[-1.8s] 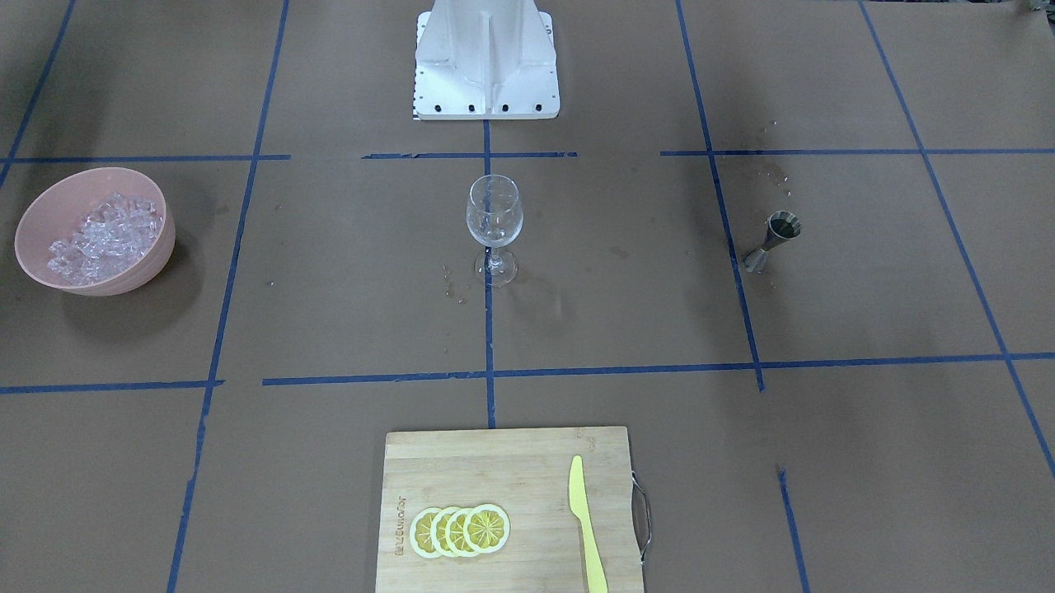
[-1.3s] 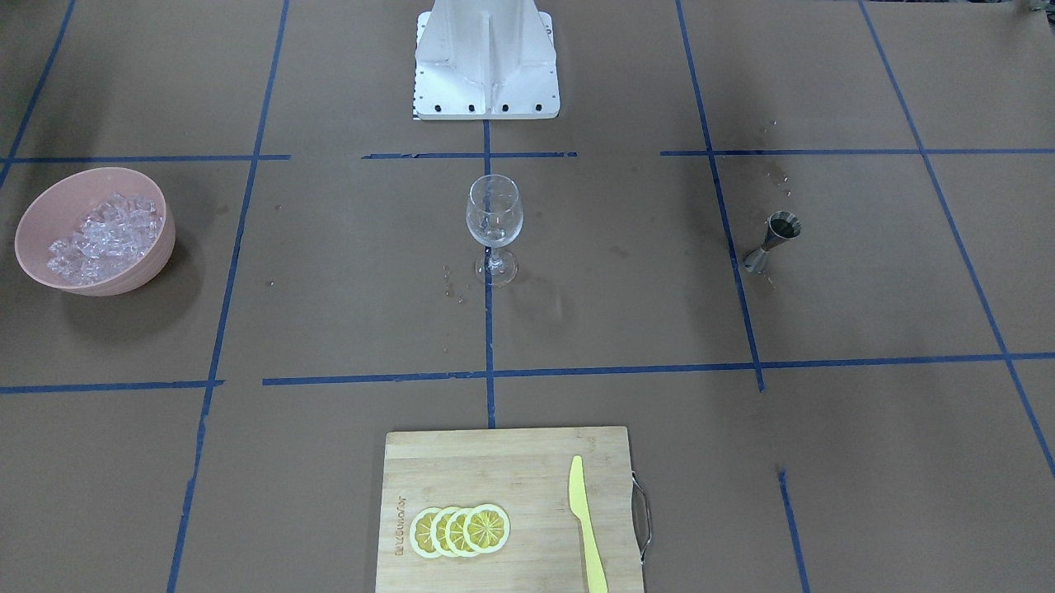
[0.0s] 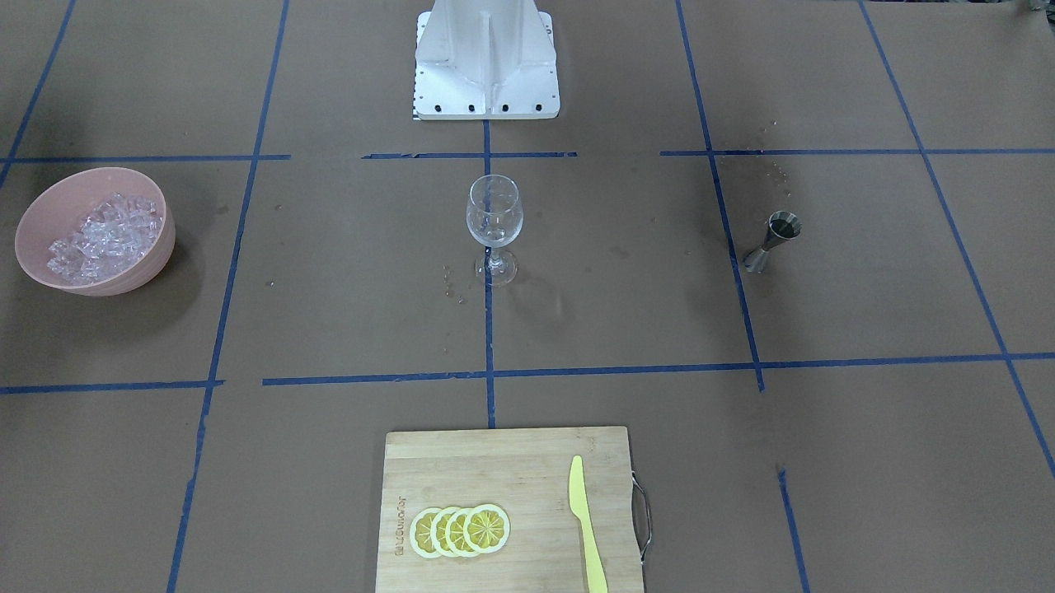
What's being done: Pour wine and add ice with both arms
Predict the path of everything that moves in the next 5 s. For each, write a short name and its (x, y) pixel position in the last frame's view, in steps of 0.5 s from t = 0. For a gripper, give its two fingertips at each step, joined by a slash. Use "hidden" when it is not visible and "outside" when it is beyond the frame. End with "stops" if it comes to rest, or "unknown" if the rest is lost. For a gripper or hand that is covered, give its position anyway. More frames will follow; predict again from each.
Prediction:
steel jigger: (771, 241) (771, 241) (771, 241) (771, 241) (771, 241) (771, 241) (771, 241) (771, 241) (767, 235) (757, 224) (748, 213)
robot's left gripper: outside outside/(1000, 201) (921, 241)/(852, 216) (844, 232)/(781, 216) (816, 229)/(757, 218) (811, 244)/(754, 236) (792, 254)/(746, 247) (775, 257)/(757, 254) (774, 257)/(758, 254) (776, 255)/(763, 253) (768, 238)/(753, 235)

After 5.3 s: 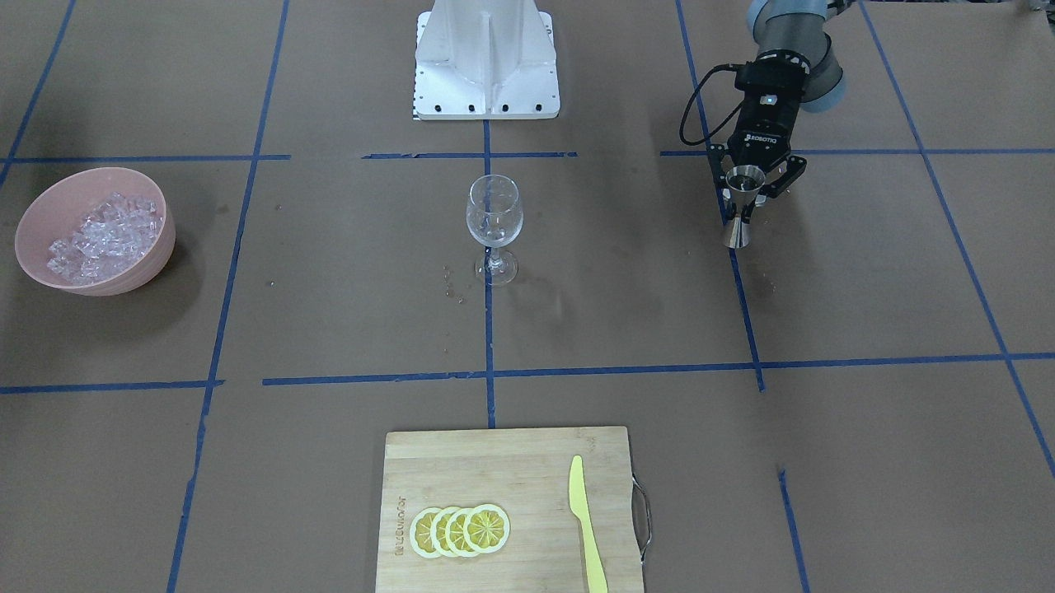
steel jigger: (742, 206) (684, 202) (641, 202) (608, 205) (580, 210) (563, 213) (554, 208) (549, 199) (545, 192) (544, 187) (542, 183)
robot's left gripper: (745, 223)/(731, 221) (683, 218)/(668, 214) (636, 221)/(622, 216) (612, 225)/(598, 220) (589, 230)/(575, 226) (570, 232)/(557, 229) (562, 226)/(551, 225) (557, 210)/(549, 212) (552, 203)/(548, 207) (548, 198)/(547, 203) (546, 194)/(547, 200)

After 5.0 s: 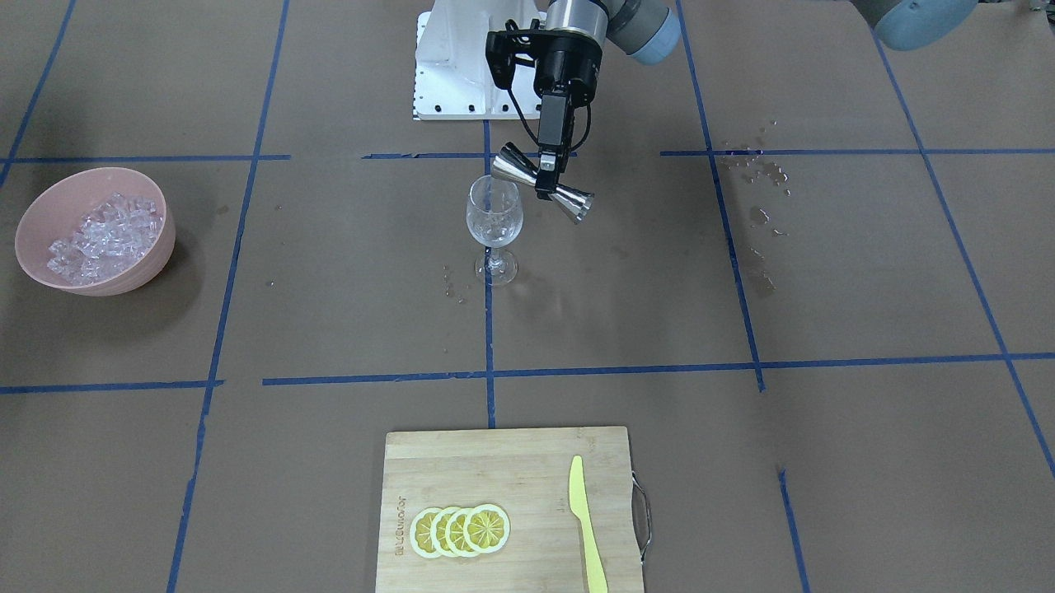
steel jigger: (542, 183) (544, 165) (595, 178) (653, 195) (710, 212) (762, 228) (789, 237) (780, 235) (771, 234) stops
robot's left gripper: (545, 194)/(547, 200) (547, 178)/(545, 185) (564, 184)/(554, 187) (629, 210)/(615, 207) (712, 230)/(698, 225) (780, 248)/(766, 244) (791, 254)/(777, 252) (780, 252)/(767, 249) (770, 249)/(757, 246) (765, 247)/(752, 244) (776, 248)/(737, 238)

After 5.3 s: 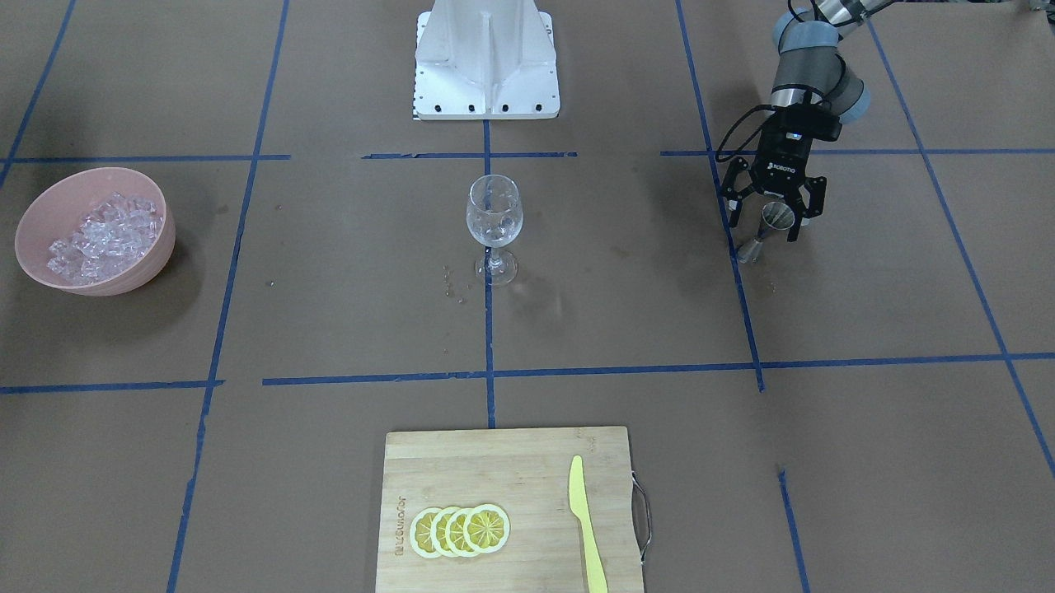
robot's left gripper: (790, 242)/(735, 229) (831, 228)/(775, 216) (848, 212)/(787, 197) (913, 258)/(838, 239) (1050, 327)/(954, 312) outside outside outside outside outside outside
robot's right gripper: outside outside outside outside outside outside outside outside outside outside (58, 198)/outside

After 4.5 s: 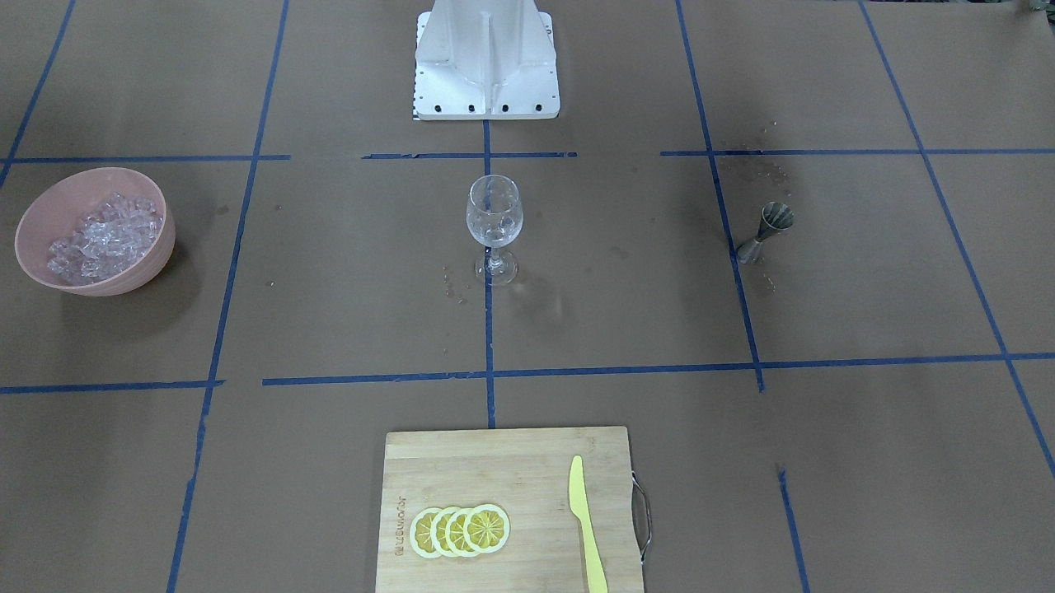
clear ice cube: (102, 232) (102, 232) (102, 232) (102, 232) (104, 232) (124, 228) (145, 224) (233, 211) (370, 191) (422, 188) (465, 186)
robot's right gripper: outside (56, 197)/outside (100, 221)/(56, 226) (119, 234)/(74, 237) (128, 235)/(86, 239) (118, 236)/(100, 238) (137, 223)/(118, 226) (231, 228)/(212, 233) (386, 196)/(366, 199) (476, 179)/(455, 180) (501, 187)/(481, 189)

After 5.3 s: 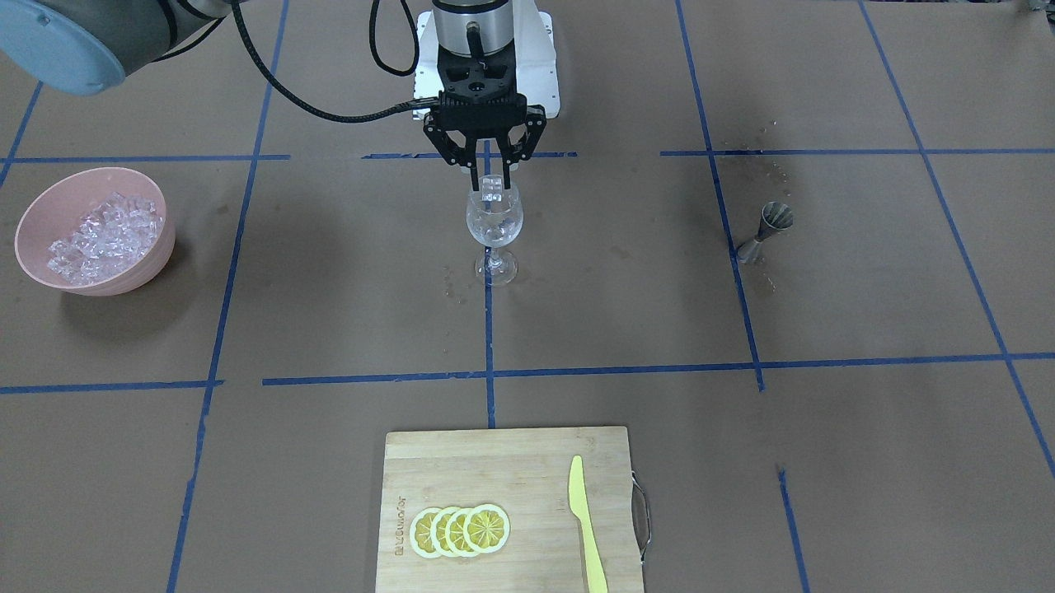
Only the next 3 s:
clear ice cube: (491, 184) (494, 220) stops
robot's right gripper: (506, 186)/(482, 187) (528, 173)/(461, 179) (456, 206)/(384, 216) (212, 251)/(128, 276) outside outside outside

